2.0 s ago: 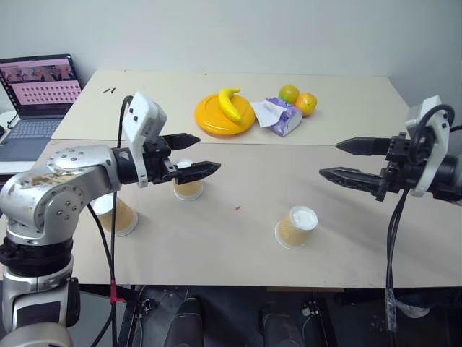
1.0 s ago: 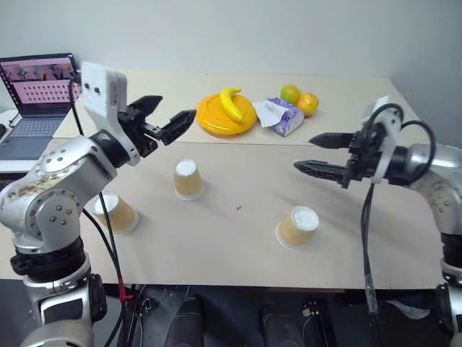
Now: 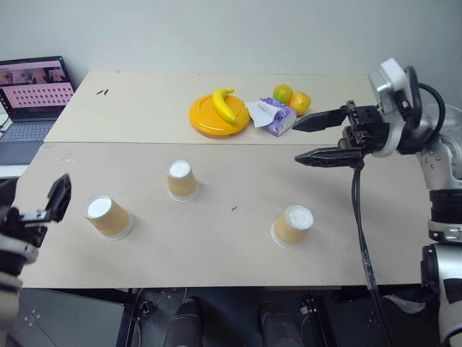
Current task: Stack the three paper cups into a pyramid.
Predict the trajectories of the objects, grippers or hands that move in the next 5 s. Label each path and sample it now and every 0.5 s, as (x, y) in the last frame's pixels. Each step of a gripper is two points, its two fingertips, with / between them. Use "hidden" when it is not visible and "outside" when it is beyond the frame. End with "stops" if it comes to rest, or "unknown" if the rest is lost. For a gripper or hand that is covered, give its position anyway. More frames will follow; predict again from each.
brown paper cup: (112, 215) (112, 215) (116, 212) (135, 197) (154, 181) (214, 181) (250, 197) (255, 189) (230, 155) (238, 210) (235, 220)
brown paper cup: (187, 180) (187, 180) (187, 180) (187, 180) (187, 180) (187, 180) (191, 181) (203, 178) stops
left gripper: (16, 178)/(68, 173) (45, 201)/(93, 197) (78, 209)/(120, 206) (109, 192)/(145, 192) (141, 176)/(171, 179) (204, 160)/(227, 185) (248, 179)/(262, 202) (255, 171)/(269, 193) (224, 139)/(245, 159) (232, 190)/(253, 214) (231, 204)/(248, 225)
right gripper: (292, 128)/(295, 158) (287, 126)/(289, 158) (287, 123)/(289, 157) (299, 122)/(298, 157) (310, 121)/(306, 156) (328, 126)/(318, 163) (341, 129)/(325, 166) (349, 128)/(331, 166) (344, 129)/(327, 166) (331, 131)/(319, 167) (318, 158)/(325, 199)

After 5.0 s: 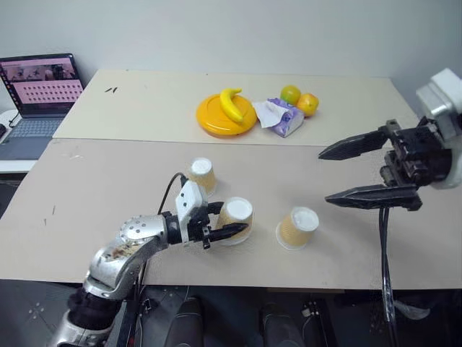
left gripper: (231, 204)/(248, 225) (240, 207)/(256, 228) (246, 192)/(262, 219) (213, 134)/(237, 160) (170, 154)/(198, 171) (174, 174)/(201, 189) (186, 167)/(210, 179) (201, 150)/(218, 160) (195, 150)/(214, 160) (194, 150)/(214, 159) (195, 146)/(219, 159)
right gripper: (318, 158)/(325, 199) (317, 160)/(328, 201) (317, 157)/(327, 198) (312, 154)/(322, 194) (305, 148)/(313, 187) (305, 139)/(314, 178) (322, 121)/(322, 159) (327, 122)/(323, 161) stops

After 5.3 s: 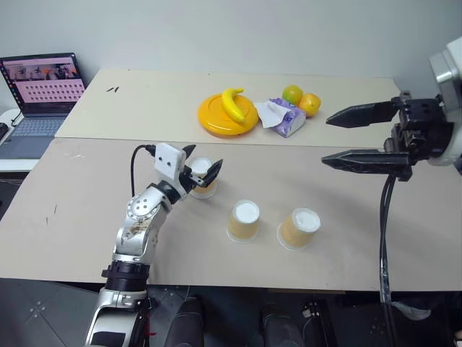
brown paper cup: (203, 178) (202, 179) (202, 181) (198, 205) (207, 219) (214, 219) (211, 220) stops
left gripper: (196, 145)/(222, 159) (197, 149)/(220, 162) (199, 154)/(218, 167) (201, 178)/(216, 196) (214, 192)/(226, 214) (219, 182)/(231, 207) (211, 157)/(222, 187) (202, 151)/(211, 185) (199, 158)/(206, 193) (197, 163)/(202, 200) (200, 158)/(206, 196)
right gripper: (326, 122)/(321, 160) (325, 123)/(321, 160) (325, 123)/(320, 161) (324, 123)/(319, 161) (325, 122)/(320, 160) (329, 126)/(323, 164) (333, 140)/(327, 175) (342, 172)/(334, 200) (328, 192)/(319, 218) (314, 208)/(304, 232) (304, 205)/(293, 230)

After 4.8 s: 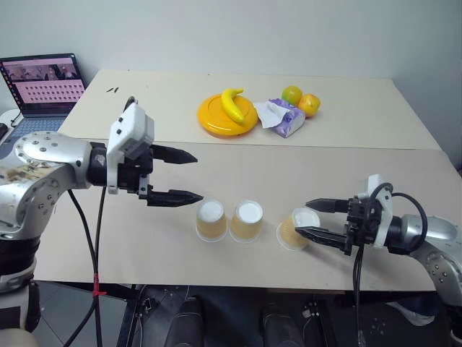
brown paper cup: (297, 228) (297, 228) (297, 226) (287, 193) (269, 162) (245, 169) (233, 180) (229, 188) (229, 193) stops
left gripper: (198, 160)/(204, 197) (203, 155)/(209, 193) (206, 153)/(213, 190) (201, 161)/(211, 196) (196, 170)/(208, 203) (193, 173)/(206, 207) (197, 171)/(210, 204) (198, 171)/(211, 205) (192, 175)/(203, 210) (181, 176)/(191, 212) (177, 168)/(185, 206)
right gripper: (305, 204)/(295, 229) (301, 206)/(291, 231) (300, 207)/(291, 228) (290, 170)/(282, 196) (274, 134)/(266, 165) (247, 140)/(238, 171) (233, 151)/(224, 183) (229, 160)/(219, 189) (228, 166)/(219, 194) stops

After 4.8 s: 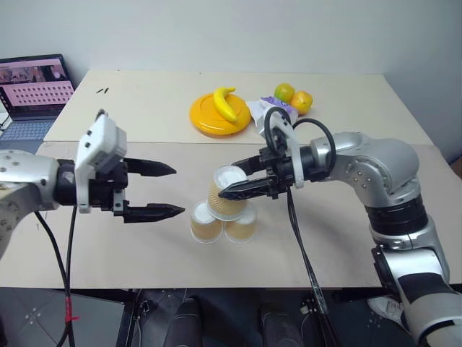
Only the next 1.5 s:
left gripper: (177, 172)/(186, 210) (177, 162)/(185, 201) (179, 162)/(186, 200) (182, 161)/(189, 199)
right gripper: (227, 167)/(218, 194) (225, 170)/(217, 197) (226, 171)/(216, 203) (222, 156)/(216, 184)

